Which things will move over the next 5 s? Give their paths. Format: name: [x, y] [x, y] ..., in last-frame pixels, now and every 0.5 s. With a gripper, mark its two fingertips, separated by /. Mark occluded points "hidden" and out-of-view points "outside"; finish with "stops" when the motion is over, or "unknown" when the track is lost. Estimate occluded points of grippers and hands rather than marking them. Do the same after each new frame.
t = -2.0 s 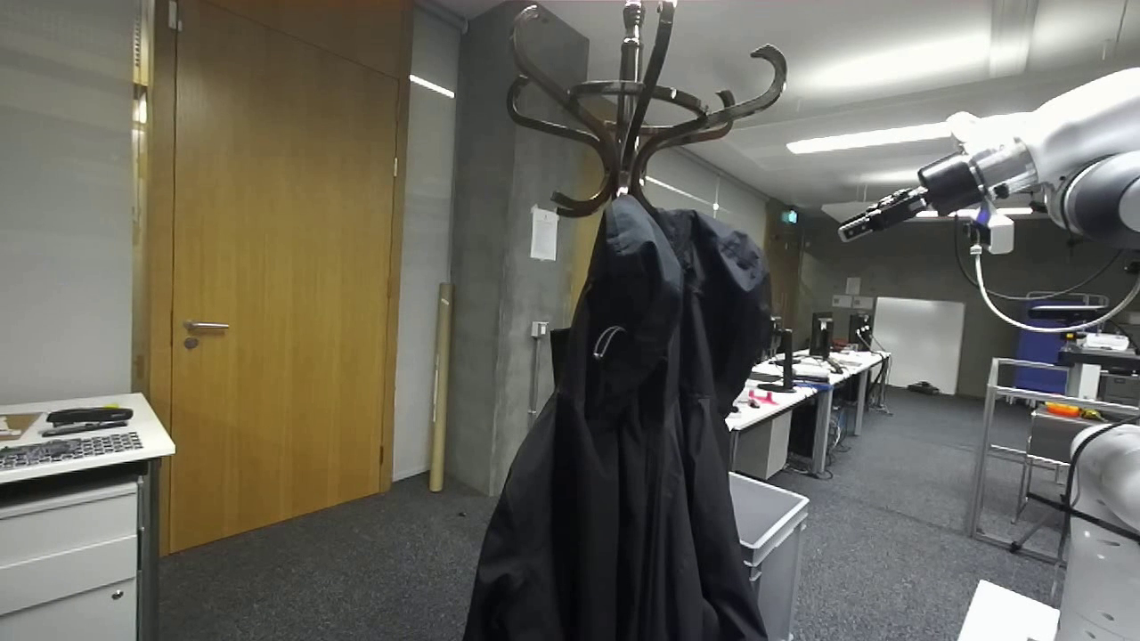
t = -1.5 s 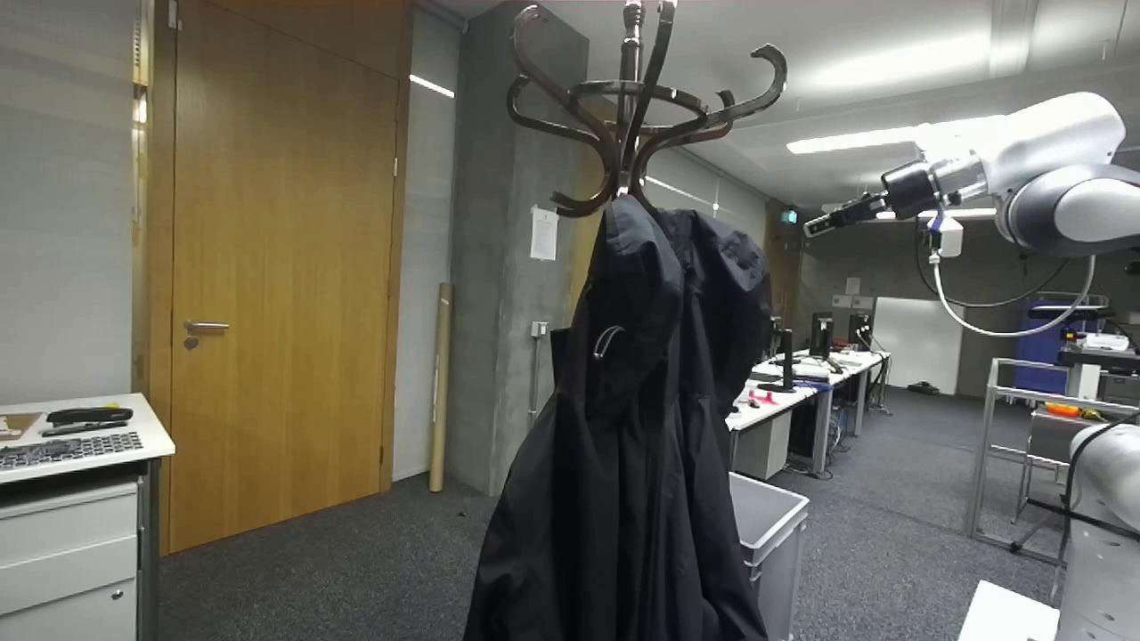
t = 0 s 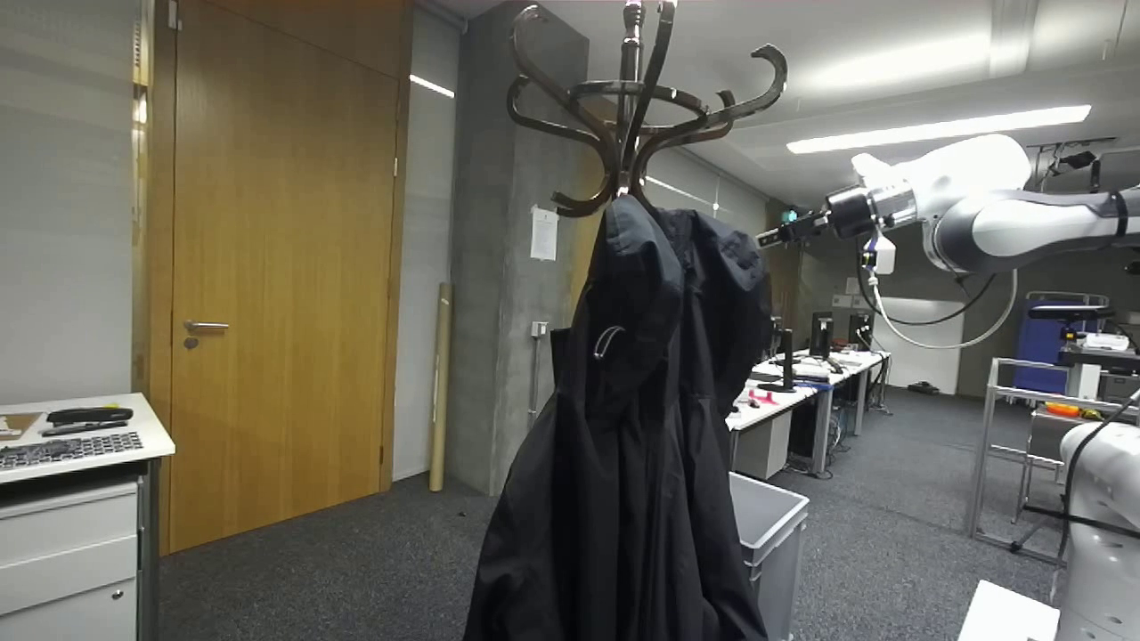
black hooded jacket: [705, 452] [705, 452] [705, 452] [706, 452] [714, 447] [726, 443] [747, 439] [762, 432] [780, 428] [802, 421] [819, 417]
gripper: [760, 241]/[757, 241] [750, 241]/[746, 243] [742, 238]/[739, 241] [738, 237]/[737, 237] [742, 220]/[742, 220] [752, 205]/[752, 205] [767, 187]/[767, 187] [786, 167]/[785, 167] [808, 148]/[808, 148] [833, 133]/[833, 133] [845, 130]/[845, 130]

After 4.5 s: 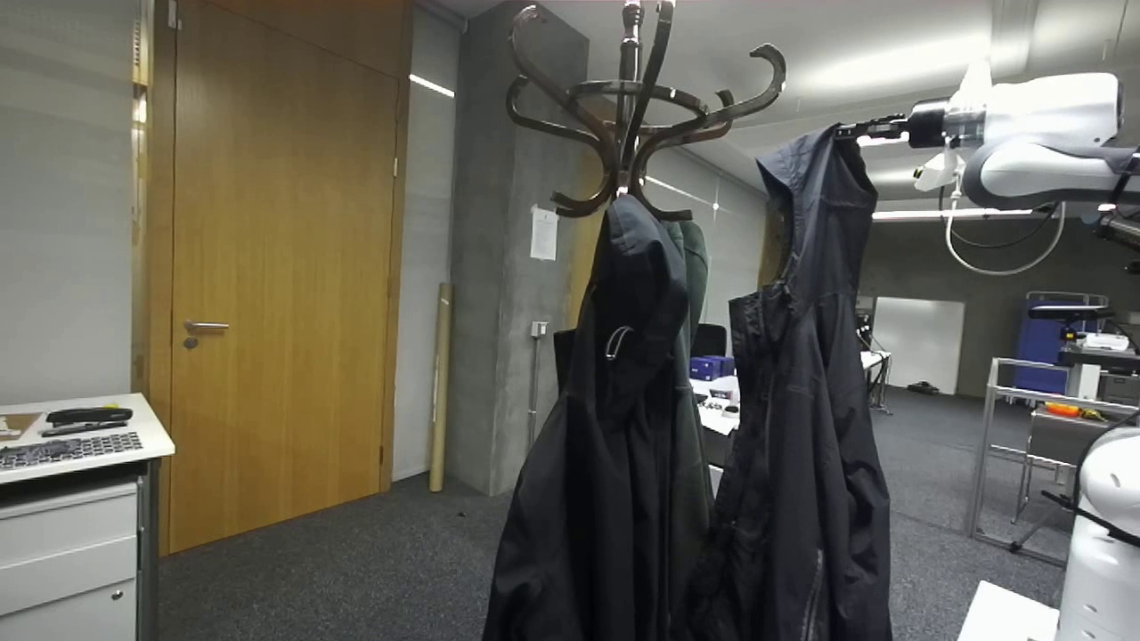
black hooded jacket: [803, 420] [819, 417] [819, 417] [815, 417] [814, 419] [810, 427] [810, 424] [810, 400] [806, 371] [798, 360] [792, 360]
gripper: [835, 132]/[835, 132] [845, 130]/[845, 130] [845, 130]/[845, 130] [845, 130]/[845, 130] [842, 136]/[842, 136] [836, 157]/[836, 157] [835, 147]/[835, 147] [835, 120]/[834, 120] [828, 87]/[827, 87] [808, 84]/[808, 84] [796, 92]/[795, 92]

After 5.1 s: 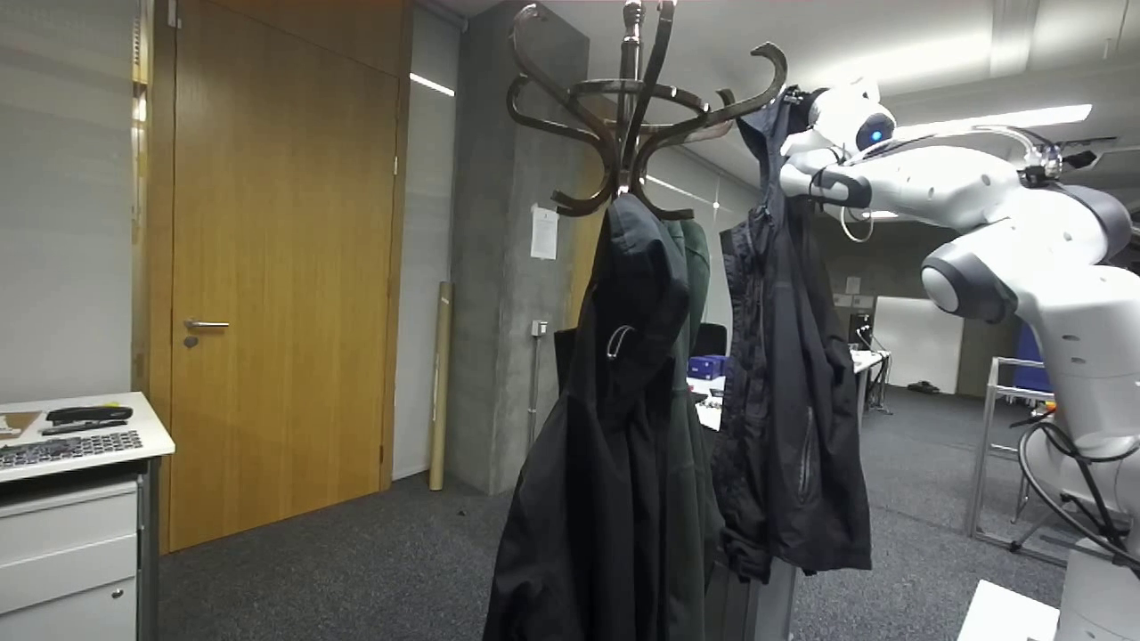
black hooded jacket: [791, 360] [788, 368] [778, 389] [769, 411] [760, 433] [760, 446] [766, 452] [766, 452] [764, 454] [759, 462] [753, 472]
gripper: [794, 93]/[793, 93] [789, 105]/[788, 105] [772, 135]/[772, 135] [760, 161]/[760, 161] [751, 189]/[751, 189] [758, 205]/[758, 205] [764, 218]/[763, 218] [764, 218]/[764, 218] [760, 222]/[759, 222] [745, 224]/[745, 224] [722, 236]/[722, 236]

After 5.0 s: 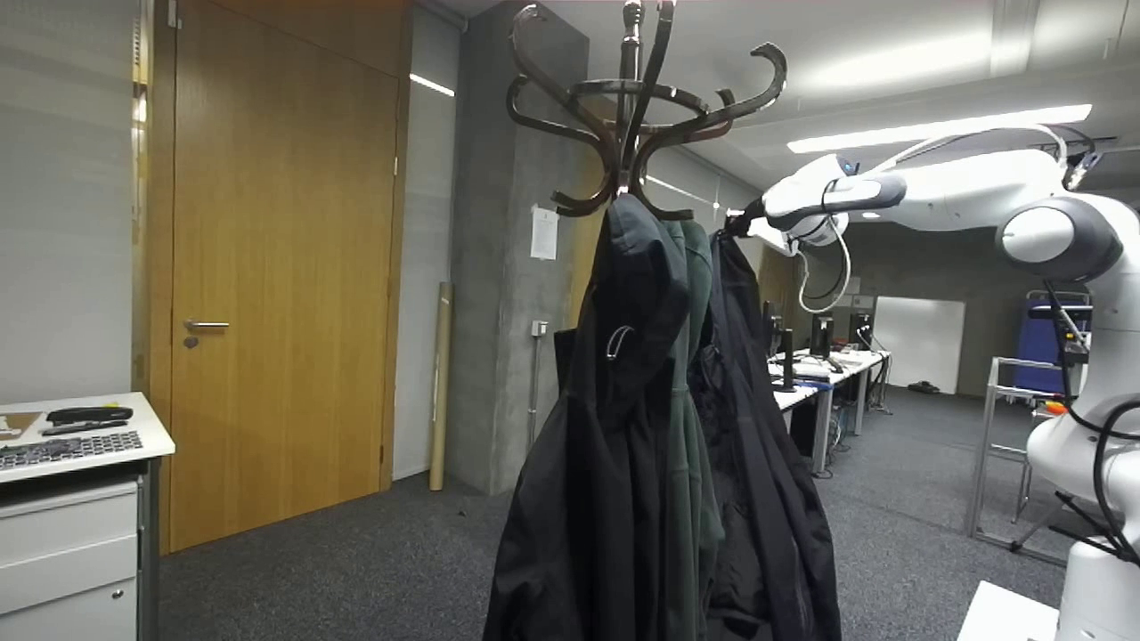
black hooded jacket: [753, 472] [752, 489] [752, 499] [753, 504] [754, 510] [756, 516] [757, 521] [758, 531] [765, 561] [768, 573] [768, 573]
gripper: [722, 236]/[722, 236] [708, 272]/[708, 272] [698, 289]/[698, 289] [698, 299]/[698, 299] [698, 308]/[698, 307] [697, 318]/[697, 318] [697, 326]/[697, 326] [702, 334]/[695, 333] [712, 329]/[692, 325] [714, 319]/[690, 315] [721, 290]/[697, 287]

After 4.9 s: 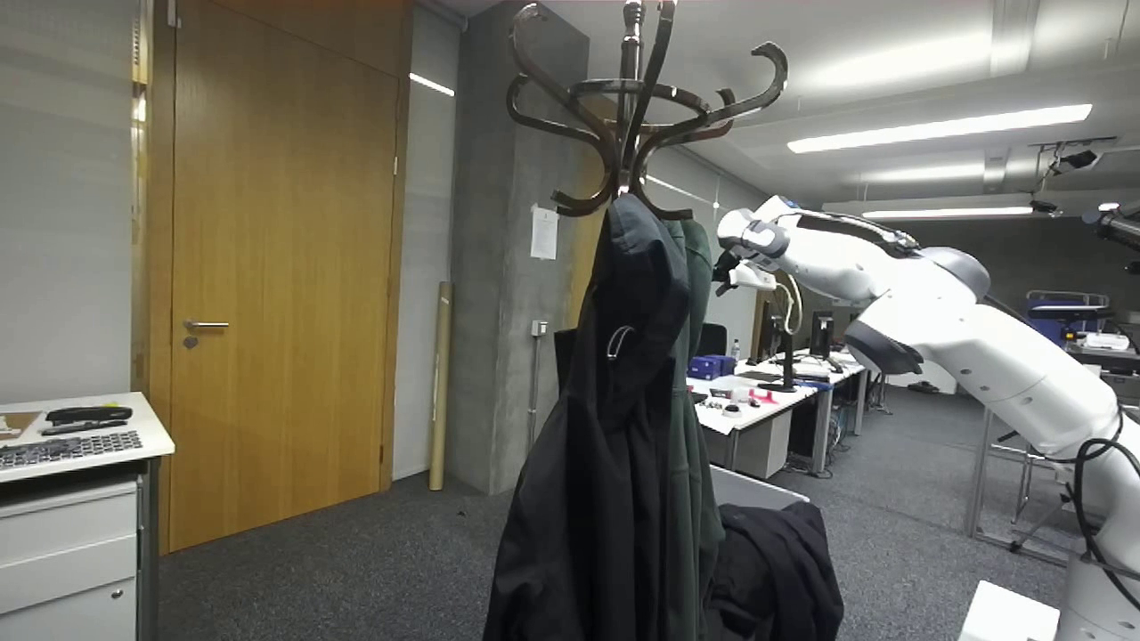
gripper: [719, 294]/[696, 290] [728, 270]/[705, 270] [728, 250]/[710, 256] [726, 241]/[713, 251] [743, 244]/[730, 257] [760, 246]/[747, 257] [778, 245]/[763, 255] [792, 258]/[778, 270] [799, 276]/[788, 285] [802, 306]/[791, 309] [795, 323]/[779, 328]

